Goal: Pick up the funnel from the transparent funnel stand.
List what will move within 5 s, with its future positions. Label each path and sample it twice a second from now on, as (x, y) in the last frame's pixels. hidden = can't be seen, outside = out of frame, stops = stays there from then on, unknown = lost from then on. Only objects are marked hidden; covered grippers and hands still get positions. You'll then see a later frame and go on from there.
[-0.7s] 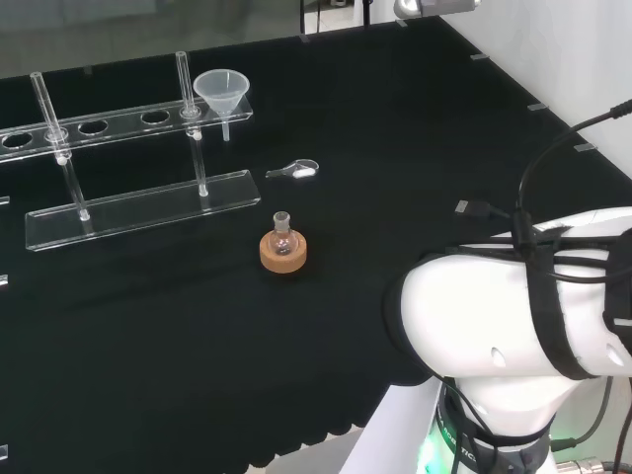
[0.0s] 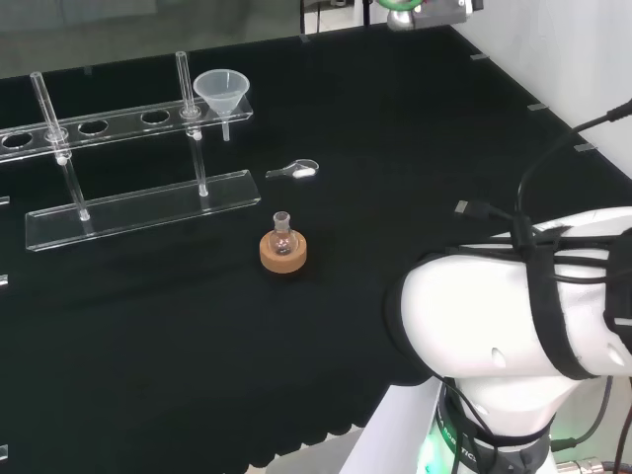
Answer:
robot's hand: outside outside outside outside (218, 1) (195, 29) (206, 54) (206, 65) (204, 75) (206, 85) (210, 89)

